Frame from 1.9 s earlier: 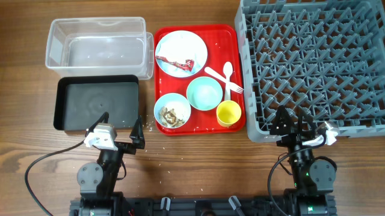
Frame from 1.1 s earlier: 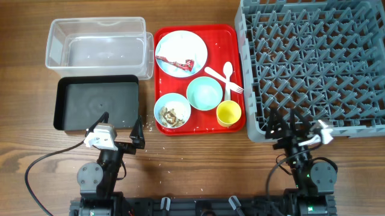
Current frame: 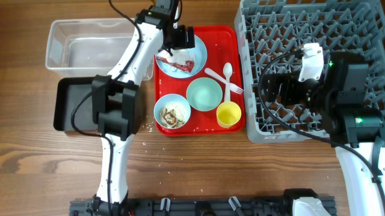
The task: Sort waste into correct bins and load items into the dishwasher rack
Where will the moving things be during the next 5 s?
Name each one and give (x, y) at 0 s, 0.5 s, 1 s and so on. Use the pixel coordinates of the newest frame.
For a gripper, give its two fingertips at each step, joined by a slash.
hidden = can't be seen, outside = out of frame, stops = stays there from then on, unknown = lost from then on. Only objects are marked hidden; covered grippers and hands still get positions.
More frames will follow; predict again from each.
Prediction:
crumpled white napkin: (175, 50) (182, 58) (173, 31) (119, 44) (117, 55) stops
red wrapper: (176, 63) (186, 68) (155, 94) (155, 93) (155, 93) (155, 93) (163, 76) (127, 59) (95, 58) (86, 66) (86, 66)
light blue bowl: (172, 111) (172, 111) (172, 111) (172, 111) (172, 111) (172, 111) (172, 111) (172, 111) (172, 111) (172, 111) (163, 111)
rice and food scraps: (172, 116) (172, 116) (172, 116) (172, 116) (172, 116) (172, 116) (172, 116) (172, 116) (172, 116) (172, 116) (162, 117)
robot's left gripper: (167, 47)/(193, 44) (179, 60)/(179, 60) (164, 28)/(164, 28) (100, 40)/(120, 29) (158, 75)/(187, 70) (166, 90)/(181, 87) (173, 71)/(173, 71) (130, 29)/(130, 29) (109, 44)/(136, 34) (183, 116)/(198, 121) (189, 121)/(189, 121)
robot's right gripper: (262, 76)/(293, 72) (259, 78)/(288, 76) (259, 78)/(288, 76) (259, 78)/(288, 76) (259, 80)/(288, 78) (259, 81)/(288, 79) (259, 80)/(288, 78) (258, 77)/(287, 75) (253, 80)/(277, 76) (261, 81)/(289, 75) (260, 84)/(289, 78)

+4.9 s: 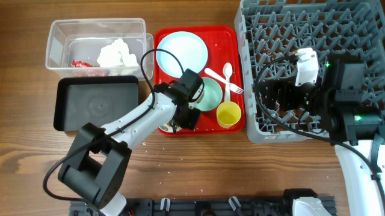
light blue bowl: (172, 114) (129, 100) (111, 90) (116, 86) (158, 99) (179, 110) stops
mint green bowl: (205, 94) (205, 94) (205, 94) (205, 94) (205, 93) (210, 92) stops
yellow cup: (229, 114) (229, 114) (229, 114) (229, 114) (229, 114) (229, 114) (228, 113) (205, 56) (223, 53) (252, 74) (276, 112)
rice and food scraps: (171, 119) (125, 108) (106, 106) (103, 109) stops
robot's left gripper: (188, 124)/(189, 124) (143, 91)/(143, 91) (102, 80)/(102, 80) (95, 74)/(95, 74) (159, 82)/(159, 82) (187, 116)/(201, 117) (218, 116)/(225, 119) (196, 61)/(196, 61) (206, 67)/(207, 65) (188, 67)/(199, 64) (162, 70)/(177, 68)
robot's right gripper: (260, 84)/(289, 78) (260, 84)/(289, 78) (259, 84)/(289, 79) (259, 84)/(288, 79) (259, 83)/(288, 79) (258, 83)/(288, 79) (258, 83)/(287, 79) (235, 68)/(247, 58) (211, 68)/(211, 57) (255, 69)/(266, 75) (270, 109)/(289, 115)

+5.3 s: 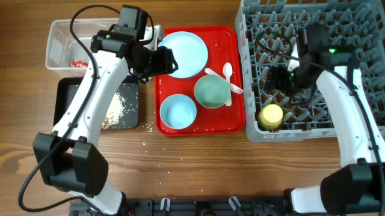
light blue bowl: (178, 112) (175, 112) (185, 100) hidden hidden (263, 23) (260, 28) stops
mint green bowl: (212, 91) hidden (212, 91) (212, 92) (212, 92) (212, 92) (212, 92) (208, 93) (280, 47) (284, 59) (263, 77)
robot's left gripper: (161, 70)/(177, 68) (96, 72)/(115, 61) (90, 77)/(117, 62) stops
robot's right gripper: (264, 85)/(290, 93) (186, 109)/(198, 110) (195, 107)/(195, 107) (273, 52)/(274, 52) outside (268, 13)/(281, 8) (208, 52)/(232, 48) (223, 91)/(224, 91) (317, 49)/(317, 49) (288, 52)/(288, 52) (220, 55)/(249, 38)

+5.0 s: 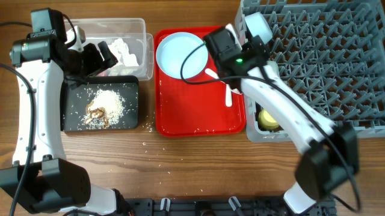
light blue plate: (182, 55) (180, 58) (176, 70) (244, 20) hidden (294, 28) stops
white plastic fork: (224, 80) (224, 80) hidden (226, 82) (226, 82) (226, 82) (225, 82) (225, 84) (226, 87) (229, 89) (249, 88)
robot's right gripper: (229, 58)/(256, 41) (190, 69)/(201, 72) (201, 77)/(201, 77) (288, 12)/(289, 12) (319, 9)/(319, 9) (257, 20)/(287, 16) (212, 85)/(233, 83) (221, 89)/(231, 87) (224, 88)/(229, 88) (215, 84)/(222, 81) (216, 89)/(219, 88)

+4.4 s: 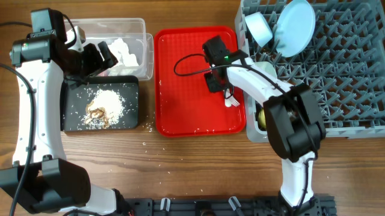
white plastic fork: (226, 89) (247, 88) (267, 87) (279, 86) (279, 86) hidden (279, 86) stops
white plastic spoon: (228, 83) (228, 84) (228, 84) (229, 84) (229, 86) (256, 92) (297, 95) stops
robot's left gripper: (90, 77)/(117, 61) (90, 77)/(117, 61) (90, 77)/(117, 61) (90, 77)/(117, 61) (90, 77)/(117, 61) (90, 76)/(117, 61) (90, 77)/(117, 61) (90, 76)/(117, 61) (90, 76)/(117, 61) (89, 76)/(116, 61) (108, 82)/(141, 89)
robot's right gripper: (216, 84)/(222, 81) (217, 92)/(220, 91) (304, 59)/(305, 60) (208, 62)/(222, 60) (224, 78)/(235, 77) (265, 53)/(269, 53) (298, 59)/(316, 67) (304, 72)/(338, 82) (274, 109)/(302, 110) stops

